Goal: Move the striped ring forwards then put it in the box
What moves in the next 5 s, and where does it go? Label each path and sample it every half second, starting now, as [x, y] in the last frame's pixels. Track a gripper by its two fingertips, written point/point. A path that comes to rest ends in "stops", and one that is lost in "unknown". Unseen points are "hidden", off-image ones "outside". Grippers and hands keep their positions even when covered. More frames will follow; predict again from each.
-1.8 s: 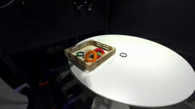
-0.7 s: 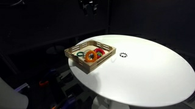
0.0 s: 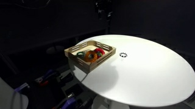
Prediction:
gripper: [108, 20]/[101, 19] [116, 30]/[109, 28] [123, 39]/[116, 36] [126, 44]/[119, 41] [125, 44]/[119, 41] [127, 48]/[121, 44] [129, 55]/[124, 50] [130, 59]/[126, 54] [130, 60]/[126, 55] [130, 60]/[126, 56] [131, 62]/[127, 57]

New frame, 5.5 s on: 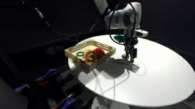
black and white striped ring: [126, 56] [125, 58] [125, 60] [124, 61] [123, 63] stops
gripper: [132, 62]/[127, 58] [132, 64]/[128, 59] [131, 66]/[127, 61] [129, 71]/[125, 65] [128, 71]/[124, 65] [128, 66]/[123, 59] [129, 62]/[122, 55] [131, 61]/[120, 55] [132, 61]/[120, 56] [129, 62]/[118, 57] [130, 64]/[119, 59]

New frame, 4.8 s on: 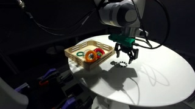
black and white striped ring: [122, 64] [122, 64] [122, 64] [122, 64] [122, 64] [123, 64] [123, 64] [124, 63] [122, 55] [118, 46] [110, 43]
gripper: [129, 63]/[118, 58] [130, 65]/[119, 59] [129, 66]/[119, 60] [129, 67]/[119, 61] [129, 67]/[119, 61] [129, 68]/[119, 61] [127, 67]/[120, 63] [128, 66]/[121, 61] [128, 58]/[121, 54] [122, 48]/[115, 45] [113, 45]/[107, 42]

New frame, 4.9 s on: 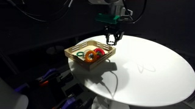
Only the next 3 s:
black and white striped ring: [111, 43] [101, 45] [97, 50] stops
gripper: [115, 45]/[108, 42] [105, 46]/[98, 44] [101, 49]/[93, 46] [102, 49]/[92, 45] [104, 47]/[94, 44] [105, 40]/[94, 37] [106, 28]/[95, 26]

